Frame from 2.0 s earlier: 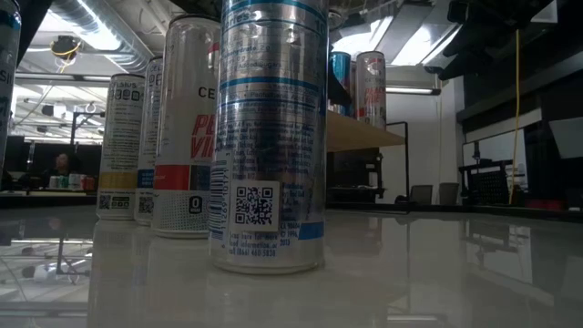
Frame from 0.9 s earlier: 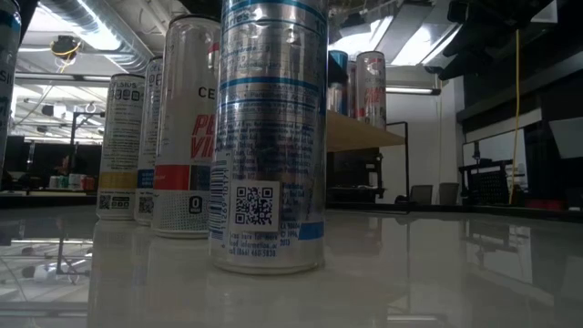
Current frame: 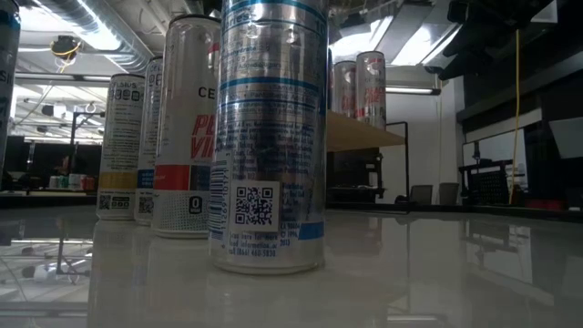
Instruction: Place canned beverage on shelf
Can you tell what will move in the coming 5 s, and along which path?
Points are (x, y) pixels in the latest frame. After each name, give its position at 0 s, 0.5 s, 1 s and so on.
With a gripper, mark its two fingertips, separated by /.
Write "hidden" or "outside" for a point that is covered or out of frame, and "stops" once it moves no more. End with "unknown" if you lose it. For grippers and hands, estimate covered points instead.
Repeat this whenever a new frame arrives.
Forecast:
blue and silver Red Bull can: (320, 81) (320, 81) (320, 81) (320, 81) (326, 83) (335, 85) (341, 87) stops
robot's left gripper: (321, 63)/(328, 52) (312, 43)/(319, 30) (266, 65)/(271, 54) (289, 99)/(294, 94) (304, 95)/(309, 91) (314, 83)/(320, 78) (319, 94)/(326, 91) (304, 93)/(310, 89) (309, 87)/(314, 82) stops
robot's right gripper: (442, 57)/(438, 78) (442, 57)/(438, 78) (442, 57)/(438, 78) (442, 57)/(438, 78) (442, 57)/(438, 78) (442, 57)/(438, 78) (442, 57)/(438, 78) (442, 56)/(438, 78) (467, 0)/(454, 38) outside/(459, 24) outside

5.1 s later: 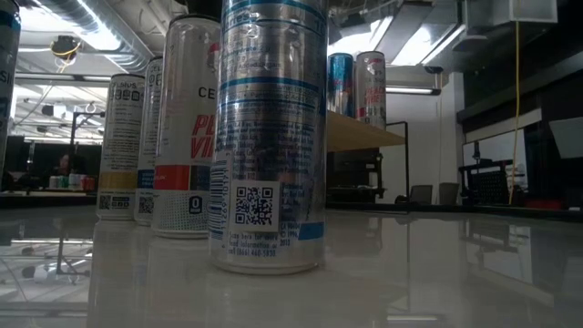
robot's right gripper: outside outside outside outside outside outside outside outside outside outside outside/(572, 29)

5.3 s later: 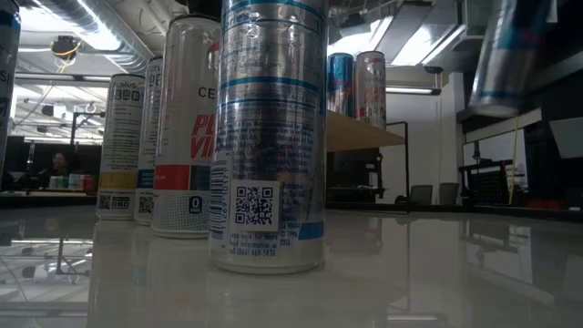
blue and silver Red Bull can: (511, 49) (449, 57) (428, 60) (426, 60) (422, 57) (404, 49) (394, 44) (382, 40) (370, 35) (363, 33) (363, 33)
robot's left gripper: (310, 85)/(316, 78) (310, 84)/(316, 78) (305, 81)/(313, 78) (318, 75)/(324, 68) (325, 69)/(331, 52) (351, 45)/(361, 18) (366, 51)/(381, 22) (371, 43)/(387, 10) (371, 43)/(387, 10) (371, 41)/(385, 13) (373, 39)/(383, 19)
robot's right gripper: (513, 32)/(508, 44) (438, 37)/(453, 55) (420, 40)/(439, 58) (419, 39)/(438, 58) (417, 36)/(436, 55) (398, 26)/(421, 47) (392, 23)/(415, 45) (372, 6)/(393, 31) stops

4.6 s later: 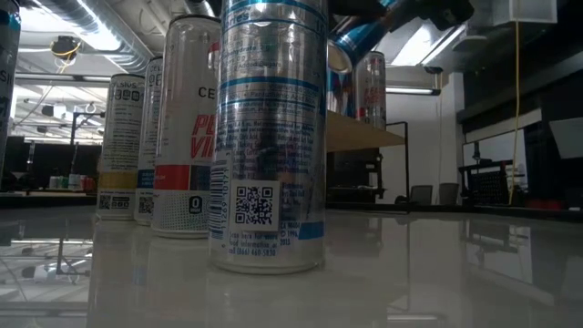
robot's left gripper: (372, 40)/(385, 14) (373, 39)/(382, 19) (373, 39)/(382, 19) (373, 38)/(382, 19) (372, 39)/(382, 20) (359, 23)/(369, 5) outside (271, 38)/(277, 25) (289, 64)/(296, 51) (294, 82)/(302, 70) (294, 94)/(302, 83)
robot's right gripper: (369, 3)/(389, 28) (370, 3)/(389, 28) (369, 3)/(389, 28) (368, 3)/(390, 30) outside/(395, 35) outside/(410, 10) outside/(423, 18) outside/(420, 21) stops

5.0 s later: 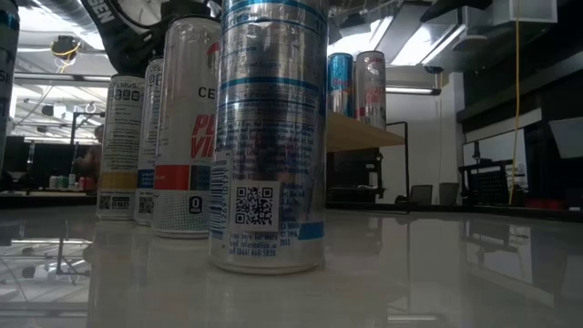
robot's right gripper: outside/(420, 22) outside/(420, 22) outside/(420, 22) outside/(420, 22) outside/(420, 22) outside/(420, 22) outside/(396, 26) outside/(345, 14) (316, 7)/(332, 39) (298, 32)/(318, 60) (298, 34)/(318, 61)

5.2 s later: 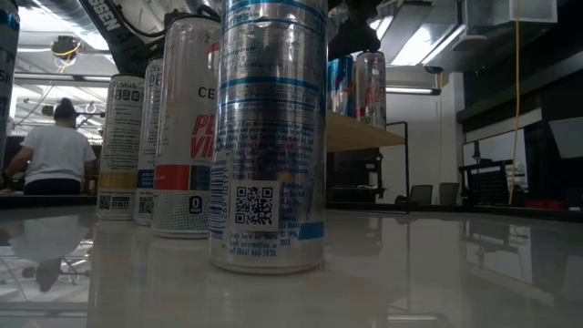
robot's right gripper: (298, 34)/(318, 61) (298, 34)/(318, 61) outside/(302, 27) outside/(305, 18) (286, 32)/(302, 54) (283, 30)/(298, 54) (277, 22)/(291, 49) (276, 22)/(291, 49) (276, 21)/(290, 48) (274, 18)/(288, 46) (272, 16)/(287, 44)

